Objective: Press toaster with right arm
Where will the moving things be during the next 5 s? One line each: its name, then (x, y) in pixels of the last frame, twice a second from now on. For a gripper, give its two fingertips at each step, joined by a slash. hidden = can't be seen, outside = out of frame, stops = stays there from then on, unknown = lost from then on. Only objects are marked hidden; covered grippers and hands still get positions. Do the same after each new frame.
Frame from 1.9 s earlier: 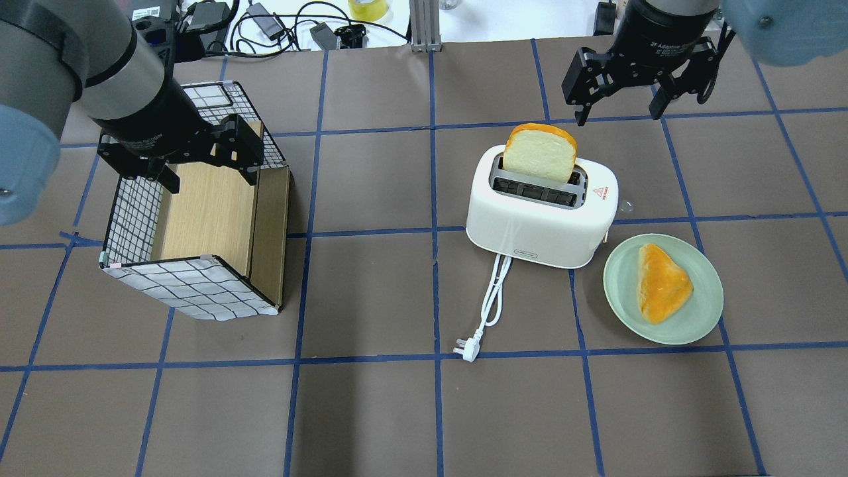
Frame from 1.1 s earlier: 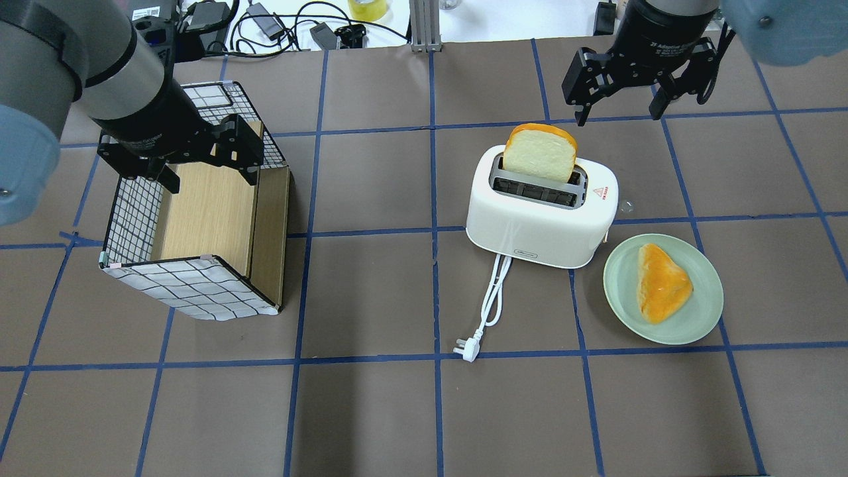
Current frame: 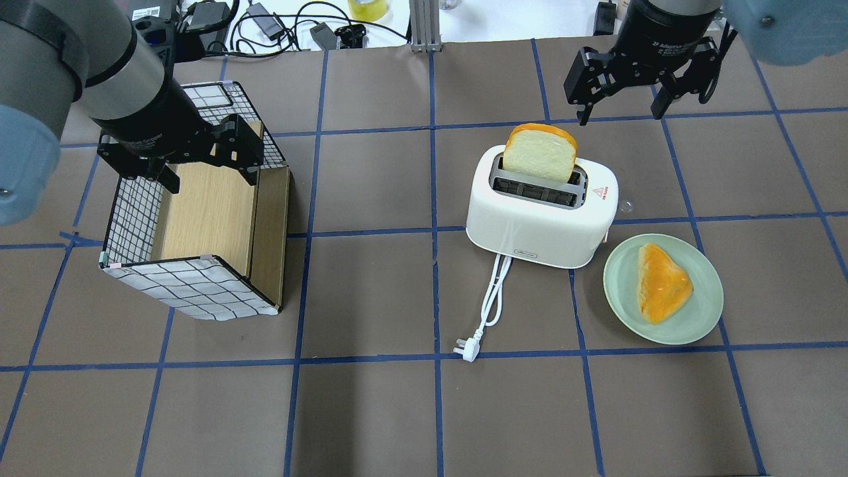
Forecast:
robot's right gripper: (584, 119)/(653, 114) (593, 118)/(662, 112) (641, 120)/(703, 113) (637, 150)/(665, 149) (638, 172)/(644, 173) (636, 191)/(637, 191) (631, 196)/(631, 196) (637, 195)/(637, 195) (639, 197)/(639, 197) (631, 195)/(632, 195) (629, 197)/(629, 198)

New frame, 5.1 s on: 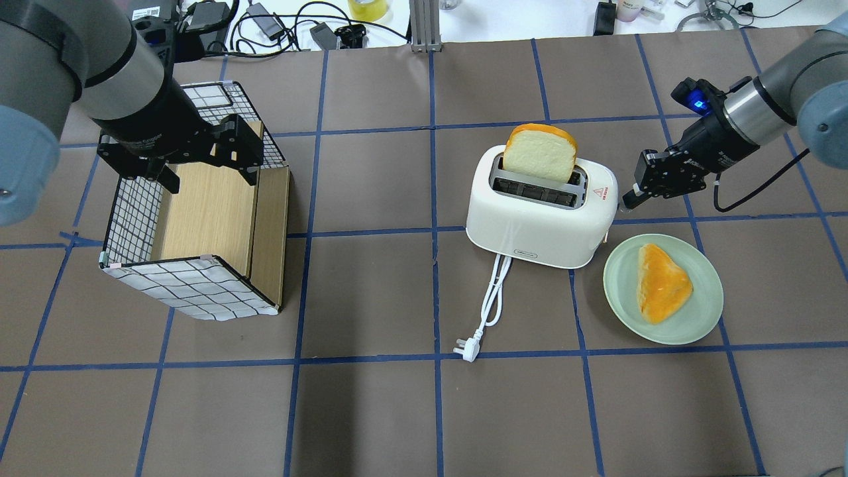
square bread slice: (539, 156) (539, 159) (540, 164) (542, 172) (542, 176) (541, 180) (541, 182) (539, 162) stops
robot's right gripper: (628, 201)/(628, 201) (626, 205)/(626, 205) (624, 213)/(624, 213) (621, 220)/(621, 220) (620, 220)/(621, 220) (618, 223)/(618, 223) (620, 222)/(620, 222) (640, 202)/(640, 202) (676, 178)/(677, 178) (684, 146)/(684, 146) (648, 130)/(660, 132)

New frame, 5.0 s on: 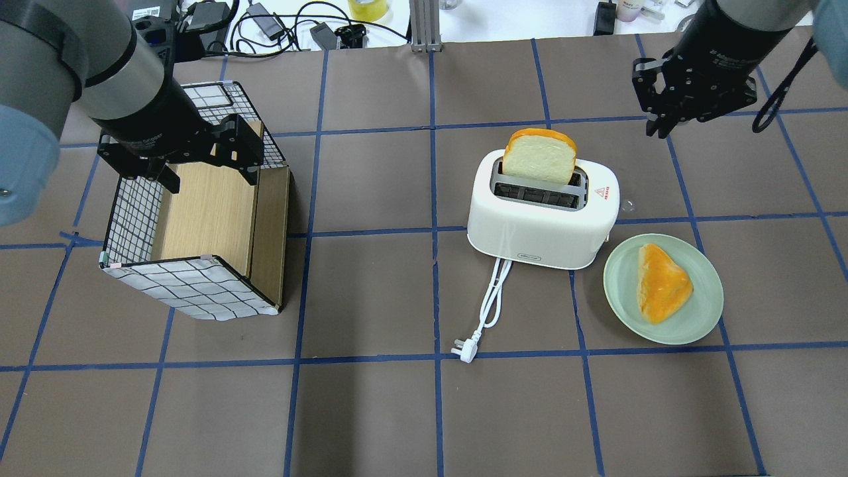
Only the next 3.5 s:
robot's right gripper: (648, 130)/(660, 132) (610, 119)/(666, 128) (577, 109)/(648, 119) (576, 103)/(647, 106) (586, 105)/(658, 105) (589, 108)/(662, 106) (602, 104)/(675, 102) (605, 103)/(679, 102)

